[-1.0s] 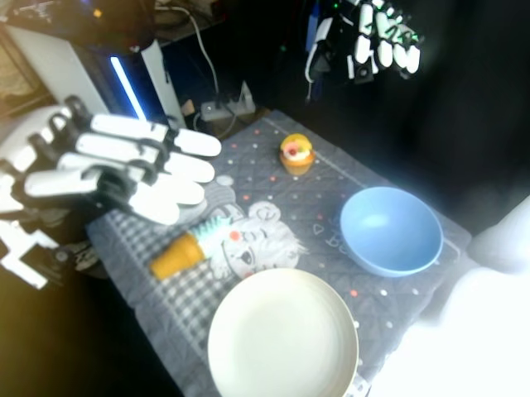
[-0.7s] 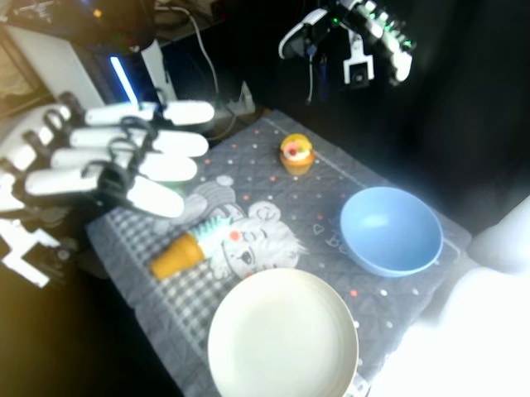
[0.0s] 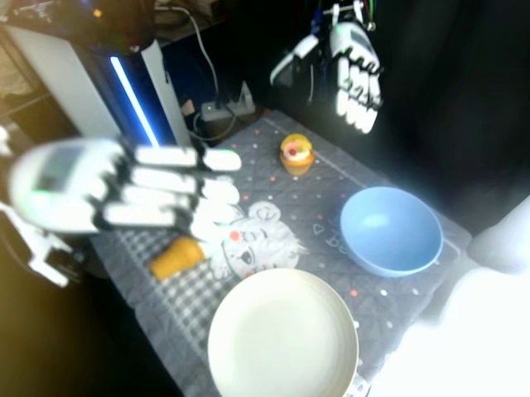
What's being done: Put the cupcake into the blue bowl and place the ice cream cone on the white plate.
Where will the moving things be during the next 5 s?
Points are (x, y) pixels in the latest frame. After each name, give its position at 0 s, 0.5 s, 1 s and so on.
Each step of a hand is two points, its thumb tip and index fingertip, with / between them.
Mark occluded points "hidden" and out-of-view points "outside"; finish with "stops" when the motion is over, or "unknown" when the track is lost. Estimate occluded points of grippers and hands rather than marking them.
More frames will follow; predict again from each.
cupcake with fruit topping: (296, 154) (296, 154) (296, 154) (296, 154) (296, 154) (293, 148) (294, 147) (297, 145) (309, 136) (338, 124) (368, 147)
ice cream cone: (192, 248) (192, 248) (192, 248) (192, 248) (192, 248) (191, 246) (194, 243) (200, 237) (207, 231) (229, 222) (255, 255)
left hand: (195, 151)/(239, 160) (171, 187)/(241, 210) (163, 193)/(233, 224) (166, 195)/(235, 235) (170, 200)/(233, 242) (185, 232)/(214, 246) (187, 230)/(216, 245) (192, 224)/(220, 238) (195, 218)/(223, 227) (210, 209)/(234, 213) (240, 243)/(271, 257)
right hand: (272, 82)/(341, 113) (262, 105)/(311, 160) (261, 109)/(308, 165) (260, 113)/(303, 169) (257, 116)/(296, 175) (276, 138)/(287, 166) (276, 139)/(288, 164) (279, 138)/(292, 161) (287, 131)/(303, 154) (312, 122)/(335, 142) (337, 148)/(367, 168)

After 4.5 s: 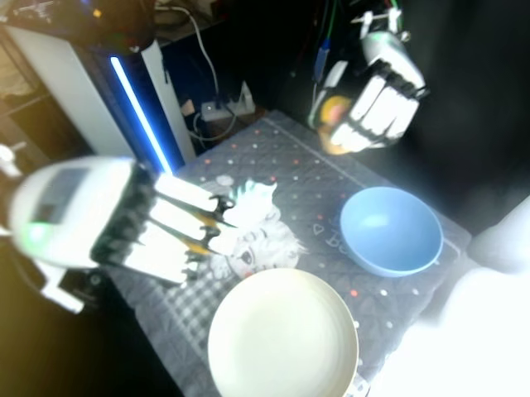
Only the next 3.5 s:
cupcake with fruit topping: (338, 124) (368, 147) (397, 170) (408, 185) (402, 193) (393, 213) (383, 238) (372, 239)
ice cream cone: (229, 222) (255, 255) (281, 289) (292, 308) (293, 313) (292, 319) (290, 328) hidden
left hand: (210, 209)/(234, 213) (240, 243)/(271, 257) (270, 277)/(308, 301) (281, 295)/(322, 326) (280, 300)/(320, 334) (272, 293)/(322, 334) (260, 275)/(345, 326) (262, 264)/(374, 313)
right hand: (312, 122)/(335, 142) (337, 148)/(367, 168) (363, 173)/(399, 195) (372, 188)/(412, 210) (368, 195)/(406, 219) (364, 200)/(410, 233) (360, 201)/(426, 250) (352, 200)/(424, 251)

